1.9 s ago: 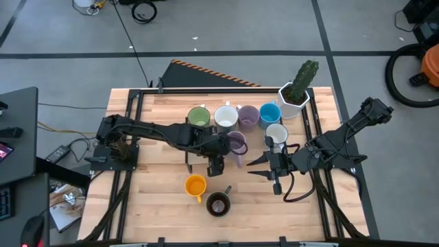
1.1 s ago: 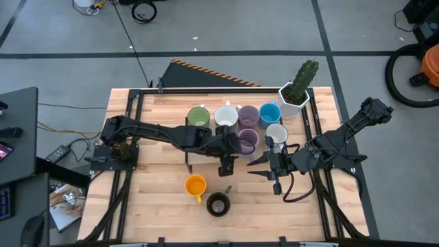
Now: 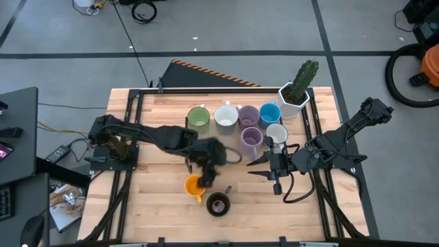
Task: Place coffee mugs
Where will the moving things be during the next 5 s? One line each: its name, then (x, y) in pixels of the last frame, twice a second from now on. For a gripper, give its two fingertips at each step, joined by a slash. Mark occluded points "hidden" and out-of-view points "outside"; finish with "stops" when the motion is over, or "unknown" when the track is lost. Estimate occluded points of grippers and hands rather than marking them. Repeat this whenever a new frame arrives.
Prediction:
yellow mug: (195, 187) (195, 187) (195, 187) (195, 187) (197, 187) (198, 187) (198, 185) (198, 182) (200, 178) (205, 161) (205, 153)
robot's left gripper: (223, 164)/(223, 172) (198, 185)/(198, 194) (198, 186)/(199, 195) (202, 190)/(204, 198) (203, 193)/(203, 198) (201, 198)/(201, 199) (198, 199)/(198, 199) (197, 194)/(197, 194) (198, 187)/(198, 187) (201, 170)/(201, 170) (199, 150)/(199, 150)

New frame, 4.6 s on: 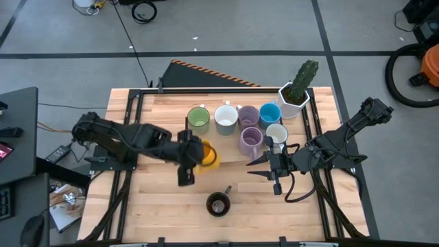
yellow mug: (206, 156) (205, 153) (203, 149) (202, 146) (209, 148) (215, 149) (220, 146) (225, 144) stops
robot's left gripper: (203, 162)/(203, 163) (198, 149)/(198, 149) (195, 149)/(195, 149) (200, 153)/(200, 155) (207, 155)/(207, 157) (218, 155)/(218, 157) (225, 151)/(225, 153) (226, 151)/(226, 154) (230, 149)/(230, 155) (234, 147)/(235, 153) (210, 156)/(209, 162)

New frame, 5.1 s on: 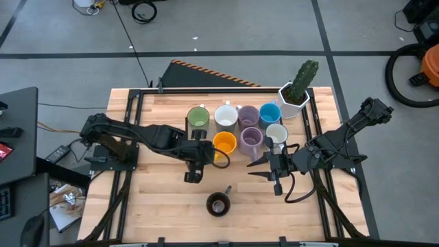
dark gray-green mug: (218, 204) (218, 204) (218, 204) (218, 204) (218, 204) (218, 204) (218, 204) (218, 204) (218, 203) (213, 197) (208, 195)
robot's left gripper: (209, 156)/(209, 163) (218, 159)/(218, 165) (224, 154)/(224, 160) (221, 157)/(221, 163) (210, 200)/(209, 207) (213, 216)/(211, 222) (222, 215)/(220, 223) (226, 209)/(227, 218) (223, 211)/(223, 217) (211, 210)/(211, 212) (199, 203)/(197, 205)
robot's right gripper: (248, 173)/(247, 167) (248, 173)/(247, 167) (248, 173)/(247, 167) (248, 173)/(247, 167) (246, 174)/(245, 168) (242, 189)/(241, 182) (242, 195)/(240, 188) stops

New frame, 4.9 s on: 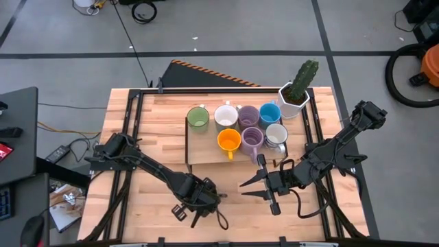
robot's left gripper: (199, 203)/(197, 204) (201, 201)/(197, 206) (212, 196)/(212, 205) (214, 196)/(215, 204) (213, 199)/(213, 203) (198, 205)/(196, 207) (199, 204)/(197, 209) (208, 201)/(208, 211) (211, 200)/(212, 209) (209, 202)/(209, 208) (209, 203)/(209, 205)

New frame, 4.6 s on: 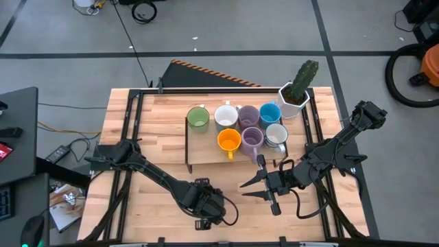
dark gray-green mug: (205, 197) (205, 192) (206, 188) (205, 183) (203, 171) (202, 153) (201, 149) (200, 147) (200, 145) stops
robot's left gripper: (209, 203)/(209, 207) (209, 203)/(209, 205) (205, 197)/(205, 199) (204, 184)/(204, 186) (204, 175)/(204, 177) (208, 159)/(208, 161) (207, 156)/(207, 158) (205, 154)/(206, 156) (204, 152)/(204, 154) (203, 145)/(204, 154) (197, 138)/(197, 148)
robot's right gripper: (242, 195)/(240, 188) (243, 196)/(241, 189) (243, 198)/(241, 191) (244, 199)/(242, 192) (244, 198)/(242, 191) (244, 198)/(242, 191) (246, 201)/(244, 195) stops

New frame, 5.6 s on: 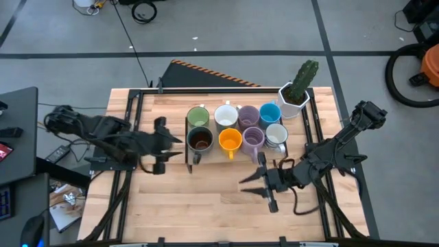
robot's left gripper: (184, 142)/(185, 152) (174, 142)/(174, 151) (172, 143)/(171, 151) (171, 143)/(171, 151) (174, 148)/(173, 156) (169, 148)/(168, 156) (172, 151)/(171, 159) stops
robot's right gripper: (241, 191)/(240, 184) (251, 154)/(251, 148) (273, 128)/(273, 123) (287, 126)/(287, 122) (289, 127)/(289, 123) (287, 127)/(288, 123) (288, 127)/(289, 125) (288, 129)/(289, 127) (287, 135)/(288, 132) (287, 140)/(287, 137) (287, 141)/(287, 138)

